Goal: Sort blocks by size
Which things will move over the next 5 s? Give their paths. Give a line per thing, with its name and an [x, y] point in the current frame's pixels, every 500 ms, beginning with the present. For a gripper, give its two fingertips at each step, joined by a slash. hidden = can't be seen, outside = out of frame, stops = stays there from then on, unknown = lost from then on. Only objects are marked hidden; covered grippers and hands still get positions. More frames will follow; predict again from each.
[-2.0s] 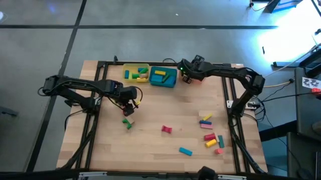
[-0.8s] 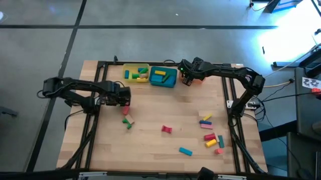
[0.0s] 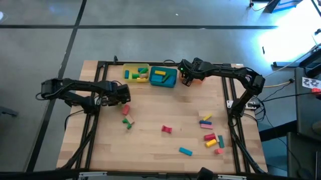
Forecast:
light green cube: hidden hidden hidden hidden [151, 80] hidden hidden hidden [196, 71] stops
robot's left gripper: [117, 104]/[124, 103] [117, 101]/[121, 100] [116, 103]/[117, 102] [123, 98]/[124, 98] [148, 79]/[148, 79] [171, 70]/[171, 70] [187, 63]/[188, 64] [188, 62]/[190, 64] [188, 62]/[191, 65] [173, 64]/[175, 68] [152, 69]/[154, 73]
robot's right gripper: [189, 74]/[192, 69] [189, 74]/[192, 69] [189, 74]/[192, 69] [190, 72]/[193, 67] [188, 73]/[192, 67] [184, 84]/[186, 78] [188, 94]/[190, 87] [188, 98]/[189, 91] [188, 98]/[189, 91] [187, 103]/[188, 96] [178, 120]/[178, 113]

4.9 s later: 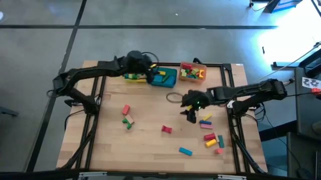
crimson arch block: [167, 129] [167, 129] [167, 129] [167, 129] [167, 129] [172, 114] [185, 85] hidden hidden [193, 75] [193, 75]
robot's left gripper: [157, 67]/[159, 71] [147, 76]/[149, 80] [148, 85]/[150, 89] [149, 88]/[151, 93] [149, 88]/[151, 93] [149, 88]/[151, 93] [149, 88]/[151, 93] [150, 92]/[151, 96] stops
robot's right gripper: [180, 114]/[181, 108] [171, 134]/[171, 127] [169, 133]/[171, 127] [170, 133]/[171, 127] [169, 132]/[170, 127] [173, 121]/[174, 117] [188, 86]/[189, 82] [197, 74]/[200, 69] [198, 76]/[202, 70] [187, 105]/[190, 98] [185, 140]/[187, 132]

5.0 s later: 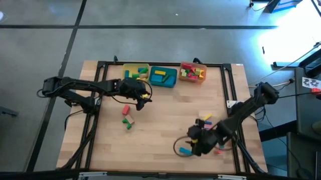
teal blue rectangular block: [186, 151] [186, 151] [186, 151] [185, 147] [177, 120] [172, 98] hidden hidden hidden hidden hidden
robot's left gripper: [150, 94]/[151, 99] [151, 98]/[152, 103] [152, 98]/[153, 103] [152, 98]/[153, 103] [151, 97]/[152, 103] [144, 93]/[145, 99] [133, 104]/[134, 108] [125, 104]/[128, 107] [124, 105]/[128, 108] [126, 107]/[130, 110] [126, 106]/[131, 110]
robot's right gripper: [186, 141]/[187, 133] [185, 154]/[186, 147] [184, 154]/[185, 148] [183, 148]/[184, 144] [176, 119]/[176, 115] [166, 88]/[166, 85] [160, 75]/[161, 71] [160, 76]/[162, 72] stops

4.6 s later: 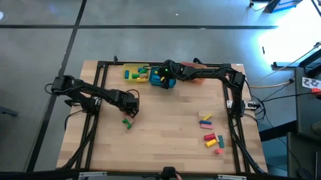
red block: [126, 111] hidden hidden hidden [157, 93] [182, 78] [193, 65] [192, 67] [191, 67] [189, 67] [188, 67]
robot's left gripper: [126, 107]/[130, 110] [126, 107]/[131, 110] [127, 107]/[131, 110] [129, 107]/[132, 108] [157, 93]/[159, 94] [181, 76]/[183, 78] [193, 63]/[195, 66] [190, 61]/[193, 63] [191, 59]/[195, 62] [188, 66]/[190, 71] [177, 71]/[179, 76]
robot's right gripper: [160, 77]/[162, 71] [160, 77]/[162, 71] [161, 76]/[164, 69] [171, 69]/[174, 61] [187, 71]/[190, 63] [192, 91]/[193, 84] [196, 108]/[196, 100] [196, 109]/[196, 100] [201, 107]/[201, 99] [209, 112]/[209, 104] [210, 116]/[210, 108]

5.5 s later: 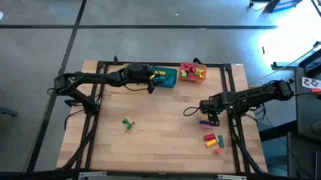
thin yellow block: [207, 117] hidden hidden hidden hidden [174, 89] [172, 85] [171, 80] stops
robot's left gripper: [160, 76]/[162, 81] [158, 83]/[159, 88] [160, 91]/[161, 97] [160, 94]/[160, 100] [156, 91]/[157, 97] [156, 92]/[157, 98] [157, 96]/[157, 102] [157, 96]/[157, 103] [152, 96]/[153, 102] [146, 99]/[147, 105] [146, 99]/[146, 105]
robot's right gripper: [210, 119]/[210, 112] [210, 119]/[210, 111] [208, 120]/[208, 112] [209, 118]/[209, 114] [192, 110]/[191, 108] [170, 84]/[171, 81] [170, 75]/[171, 72] [178, 92]/[178, 89] [193, 119]/[194, 115] [204, 123]/[207, 117] [205, 123]/[207, 116]

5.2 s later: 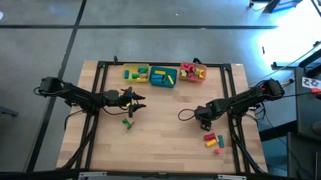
thin dark blue block: hidden hidden hidden [172, 102] [162, 89] [156, 80] stops
robot's right gripper: [205, 123]/[207, 117] [204, 122]/[206, 116] [196, 121]/[197, 118] [171, 97]/[172, 94] [172, 75]/[174, 73] [172, 82]/[172, 80] [175, 116]/[174, 114] [177, 131]/[176, 126] [201, 134]/[201, 128] [208, 131]/[208, 125] [207, 129]/[208, 124]

